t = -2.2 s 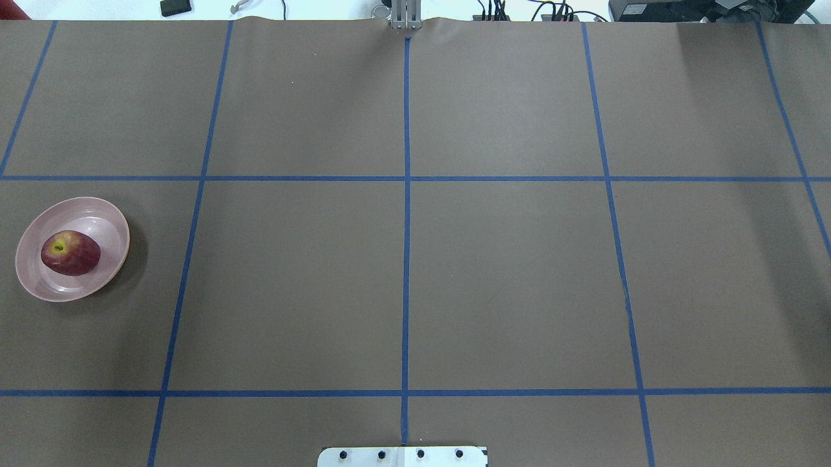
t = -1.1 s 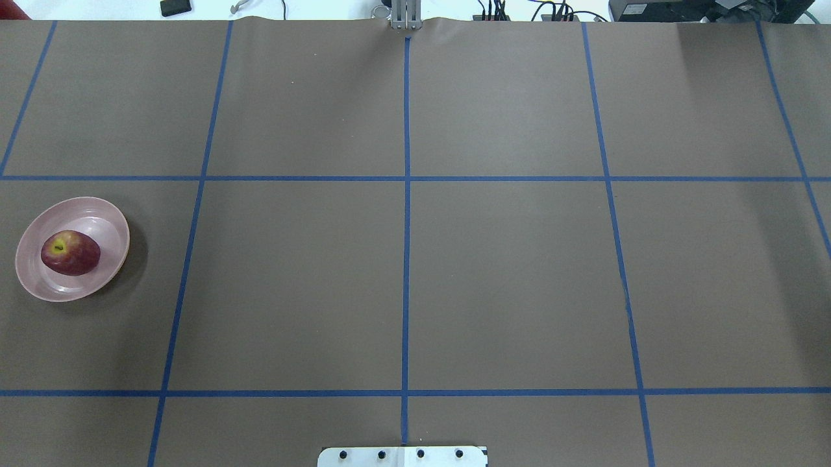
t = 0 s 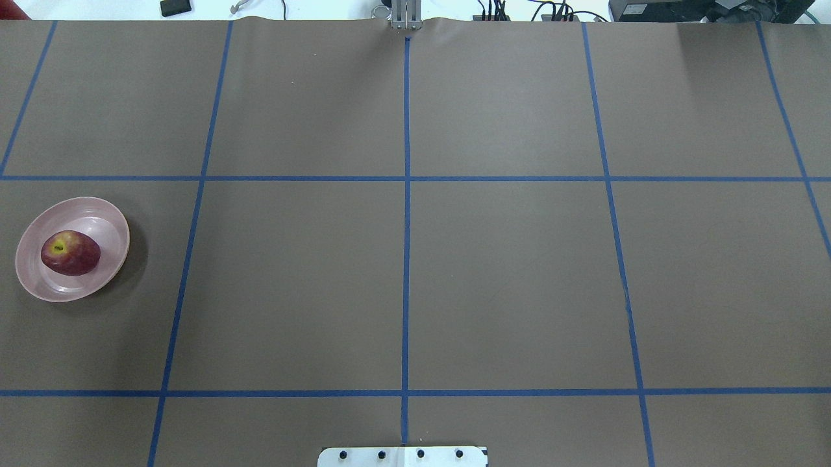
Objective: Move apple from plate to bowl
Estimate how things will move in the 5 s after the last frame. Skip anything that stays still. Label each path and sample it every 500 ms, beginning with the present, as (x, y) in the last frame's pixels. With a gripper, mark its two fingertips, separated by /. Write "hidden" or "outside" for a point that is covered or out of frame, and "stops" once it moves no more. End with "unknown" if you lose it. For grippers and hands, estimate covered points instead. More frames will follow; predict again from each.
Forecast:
small pink bowl: hidden hidden hidden hidden hidden hidden (755, 150) (597, 147) (456, 166) (402, 211) (399, 227)
robot's right gripper: outside outside outside outside outside outside (782, 147)/(784, 148) (612, 134)/(614, 135) (474, 186)/(476, 187) (426, 231)/(428, 233) (428, 243)/(430, 244)

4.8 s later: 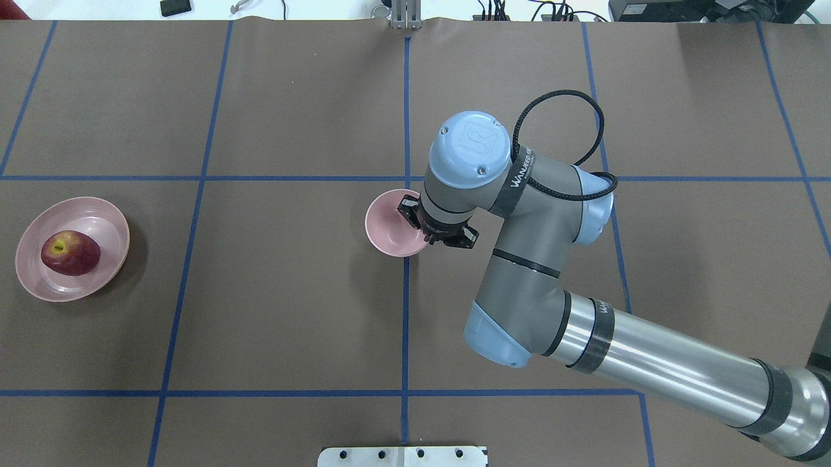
small pink bowl: (399, 223) (400, 233) (401, 239) stops
robot's left gripper: outside outside outside outside outside outside outside outside/(9, 177) (27, 200)/(68, 215) (51, 224)/(91, 239) (54, 243)/(94, 258)
robot's right gripper: (427, 240)/(429, 241) (428, 250)/(430, 251) (428, 255)/(430, 256) (418, 232)/(445, 245) (461, 146)/(509, 168) (618, 89)/(669, 97) (779, 113)/(830, 106) outside outside stops

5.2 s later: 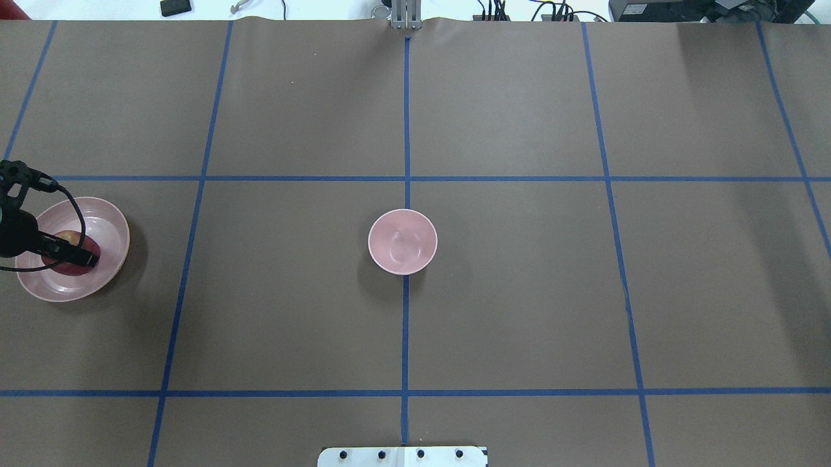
red apple: (70, 253) (76, 249) (114, 239) (213, 219) (279, 210) (337, 223) (399, 237) (405, 244) stops
robot's left gripper: (57, 248)/(96, 263) (65, 252)/(98, 265) (83, 233)/(118, 246) (173, 195)/(216, 204) (321, 223)/(367, 224) (379, 240)/(423, 239) (385, 243)/(426, 242) (383, 244)/(427, 244) (384, 237)/(433, 237) (311, 215)/(361, 224) (154, 160)/(201, 176)

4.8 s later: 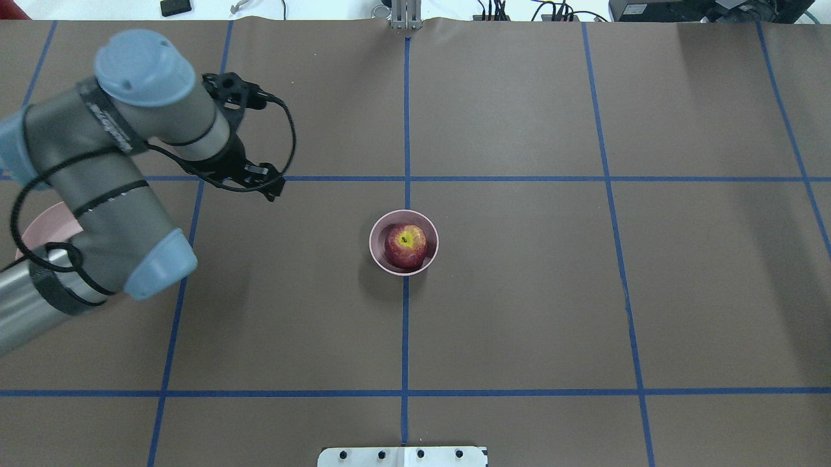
robot's left gripper: (222, 183)/(270, 197) (32, 135)/(77, 157) outside outside outside outside stops

